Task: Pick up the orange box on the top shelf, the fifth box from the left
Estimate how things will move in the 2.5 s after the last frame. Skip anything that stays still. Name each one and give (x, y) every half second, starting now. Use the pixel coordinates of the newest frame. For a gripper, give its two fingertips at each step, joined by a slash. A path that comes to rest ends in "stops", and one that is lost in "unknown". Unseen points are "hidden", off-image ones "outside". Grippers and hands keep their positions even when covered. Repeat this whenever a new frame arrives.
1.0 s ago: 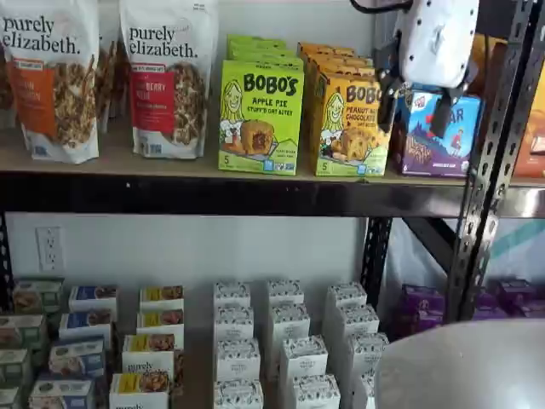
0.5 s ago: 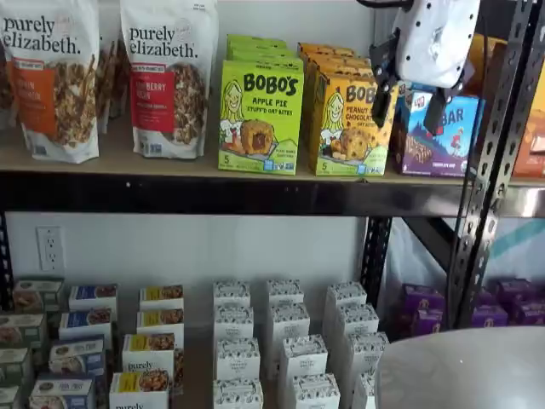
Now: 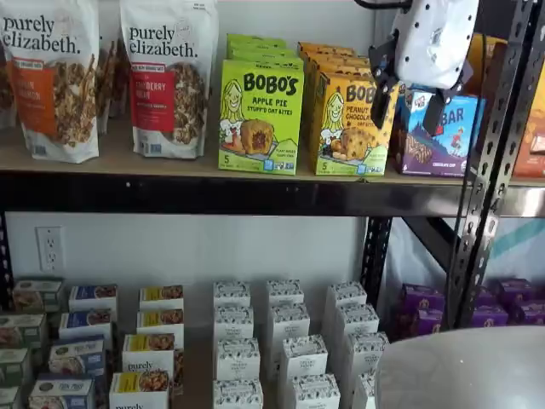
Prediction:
robot gripper: (378, 127)/(431, 135) (377, 128)/(430, 135) (376, 130)/(428, 138) (375, 135)/(427, 141) (374, 134)/(426, 138) (369, 125)/(420, 130)

